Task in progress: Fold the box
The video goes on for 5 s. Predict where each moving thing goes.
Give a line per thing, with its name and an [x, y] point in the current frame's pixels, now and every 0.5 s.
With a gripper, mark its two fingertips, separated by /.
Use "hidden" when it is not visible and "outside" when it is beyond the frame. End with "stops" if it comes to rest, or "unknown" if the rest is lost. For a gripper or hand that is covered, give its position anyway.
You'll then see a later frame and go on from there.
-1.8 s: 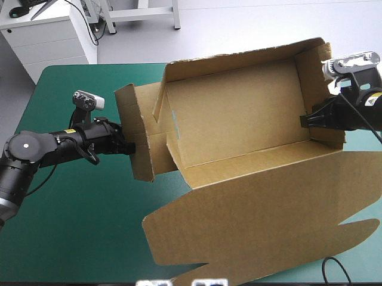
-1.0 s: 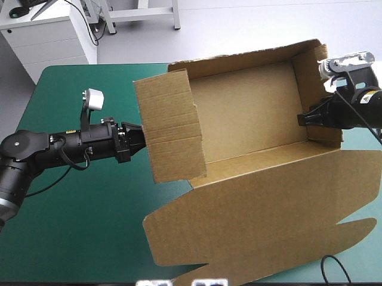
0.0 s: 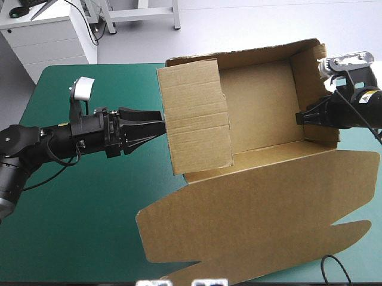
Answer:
brown cardboard box: [253, 161] [252, 161] [236, 157] [216, 152] [204, 151] [204, 152] [198, 155] [204, 180] [203, 195] stops
left gripper: [164, 117]/[167, 126] [163, 116]/[169, 129] [158, 109]/[167, 122] [142, 111]/[155, 117] [134, 116]/[147, 117] [136, 117]/[147, 117] [132, 115]/[139, 115] [144, 128]/[149, 128] [147, 141]/[152, 142] [142, 139]/[153, 140] [134, 136]/[153, 140]
right gripper: [308, 107]/[313, 107] [307, 107]/[312, 107] [291, 103]/[296, 103] [268, 102]/[274, 102] [254, 102]/[259, 102] [253, 103]/[259, 103] [249, 106]/[255, 106] [245, 121]/[251, 121] [239, 135]/[245, 134] [239, 136]/[246, 135] [234, 144]/[256, 140]

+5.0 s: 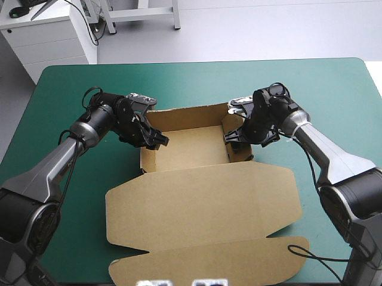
brown cardboard box: [202, 195] [202, 195] [202, 195] [202, 195] [203, 195] [249, 179] [295, 162] [318, 162] [325, 168] stops
left gripper: [135, 136]/[153, 140] [128, 130]/[146, 135] [112, 146]/[129, 159] [85, 197]/[97, 223] [84, 232]/[94, 259] [85, 230]/[94, 258] [86, 228]/[94, 258] [85, 227]/[93, 257] [83, 226]/[93, 256] [84, 224]/[93, 255] [86, 221]/[95, 251]
right gripper: [234, 145]/[256, 141] [237, 137]/[260, 132] [238, 131]/[262, 127] [237, 130]/[260, 126] [234, 140]/[247, 138] [292, 130]/[302, 129] [349, 119]/[356, 120] [376, 120]/[379, 121] [381, 124]/[381, 127] [375, 114]/[381, 120] [349, 106]/[368, 108]

